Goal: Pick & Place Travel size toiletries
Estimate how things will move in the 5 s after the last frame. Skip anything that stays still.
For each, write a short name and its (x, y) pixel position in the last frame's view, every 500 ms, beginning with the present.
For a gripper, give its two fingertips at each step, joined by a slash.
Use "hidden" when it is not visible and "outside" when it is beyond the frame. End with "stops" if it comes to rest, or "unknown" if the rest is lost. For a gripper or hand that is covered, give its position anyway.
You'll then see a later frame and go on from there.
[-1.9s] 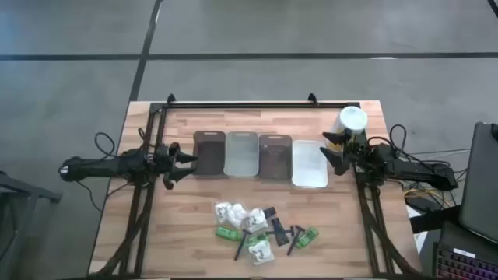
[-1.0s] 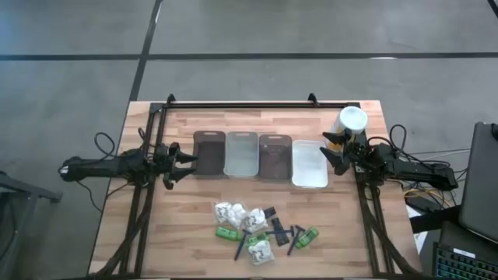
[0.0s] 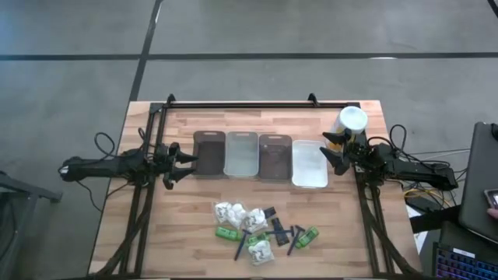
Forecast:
robot's right gripper: (319, 148)/(322, 134) (319, 148)/(322, 134) (319, 148)/(322, 134) (319, 148)/(322, 134) (319, 148)/(322, 133) (324, 145)/(317, 142) (320, 155)/(311, 153) (306, 168)/(298, 163) (306, 204)/(311, 195) (318, 230)/(314, 217) (313, 234)/(307, 221)

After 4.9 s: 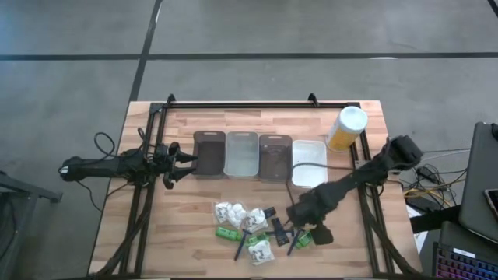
green travel bottle: (307, 237) hidden hidden hidden (308, 210) (311, 185) (310, 166) (308, 167) stops
robot's right gripper: (314, 235)/(309, 222) (315, 243)/(307, 228) (314, 241)/(308, 228) (316, 243)/(314, 235) (310, 238)/(315, 231) (305, 188)/(313, 188) (304, 169)/(311, 170) (302, 168)/(312, 169) (285, 174)/(300, 172) (272, 210)/(285, 200) (274, 231)/(286, 221)

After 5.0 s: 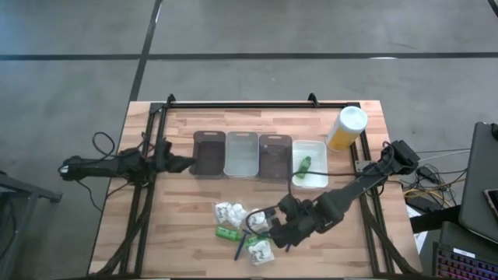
green travel bottle: (229, 234) (229, 234) (229, 234) (229, 234) (230, 232) (232, 228) (235, 223) (247, 211) (260, 199) (262, 198) (264, 198)
robot's left gripper: (198, 163)/(195, 162) (198, 194)/(194, 198) (215, 209)/(211, 222) (224, 222)/(218, 235) (227, 227)/(223, 240) (226, 229)/(223, 238) (227, 224)/(224, 233) (248, 198)/(247, 208) (257, 193)/(256, 203) (261, 193)/(260, 202) (262, 191)/(261, 201)
robot's right gripper: (274, 231)/(286, 221) (279, 228)/(292, 216) (283, 223)/(297, 210) (286, 221)/(300, 207) (287, 221)/(300, 206) (285, 224)/(296, 209) (281, 228)/(288, 208) (269, 217)/(273, 195) (263, 207)/(268, 186) (262, 207)/(267, 186) (262, 205)/(266, 190)

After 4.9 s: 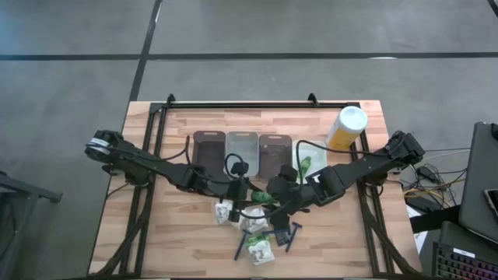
green travel bottle: (264, 198) (263, 197) (263, 197) (263, 197) hidden hidden hidden (298, 171) stops
robot's left gripper: (262, 191)/(261, 201) (261, 192)/(260, 201) (261, 192)/(260, 202) (257, 188)/(256, 205) (237, 187)/(238, 203) (225, 199)/(223, 215) (219, 202)/(216, 217) (214, 199)/(214, 214) (216, 208)/(215, 221) (220, 215)/(219, 221) (221, 211)/(221, 211)
robot's right gripper: (262, 205)/(266, 189) (262, 205)/(266, 190) (263, 203)/(266, 194) (274, 201)/(277, 193) (309, 177)/(316, 173) (304, 165)/(313, 162) (295, 170)/(309, 164) (293, 185)/(307, 179) (294, 185)/(308, 180) (292, 187)/(304, 182) (294, 191)/(301, 185)

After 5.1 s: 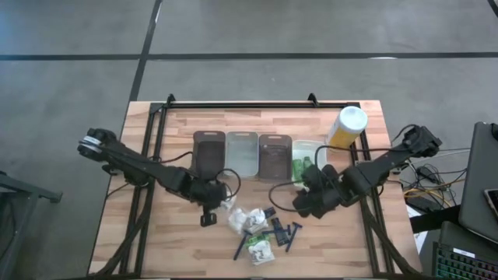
white plastic packet: (226, 201) (236, 176) (244, 158) (240, 166) stops
white plastic packet: (237, 220) (236, 220) (236, 220) (236, 220) (236, 220) (236, 220) (236, 220) (236, 220) (238, 222) (238, 223) (242, 187)
robot's left gripper: (221, 204)/(221, 204) (238, 163)/(238, 163) (242, 157)/(242, 157) (235, 166)/(235, 166) (233, 165)/(238, 164) (233, 169)/(238, 168) (228, 198)/(229, 203) (226, 206)/(231, 216) (231, 214)/(232, 226) (232, 222)/(232, 224) (236, 198)/(236, 198)
robot's right gripper: (297, 193)/(304, 186) (313, 193)/(320, 185) (317, 188)/(324, 182) (316, 182)/(324, 177) (316, 182)/(325, 177) (316, 184)/(326, 178) (317, 187)/(328, 180) stops

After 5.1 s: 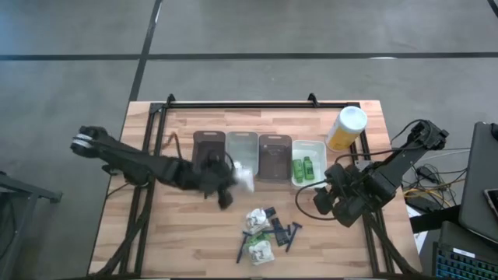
white plastic packet: (244, 178) (241, 142) (242, 145) stops
white plastic packet: (257, 220) (257, 220) (257, 220) (257, 220) (257, 220) (257, 220) (257, 221) (257, 222) (258, 224) (259, 200) (251, 158)
robot's left gripper: (238, 179)/(238, 179) (234, 137)/(235, 137) (238, 140)/(238, 141) (236, 135)/(238, 142) (237, 153)/(239, 163) (249, 203)/(250, 212) (255, 205)/(254, 214) (260, 210)/(258, 218) (260, 213)/(258, 216) (257, 199)/(257, 199) (245, 139)/(245, 140)
robot's right gripper: (315, 189)/(324, 181) (314, 189)/(324, 181) (314, 187)/(323, 181) (313, 188)/(325, 181) (313, 194)/(326, 184) (308, 200)/(320, 189) (310, 201)/(320, 192) (309, 201)/(322, 191) (310, 201)/(321, 191) (311, 201)/(320, 191) (310, 193)/(317, 184)

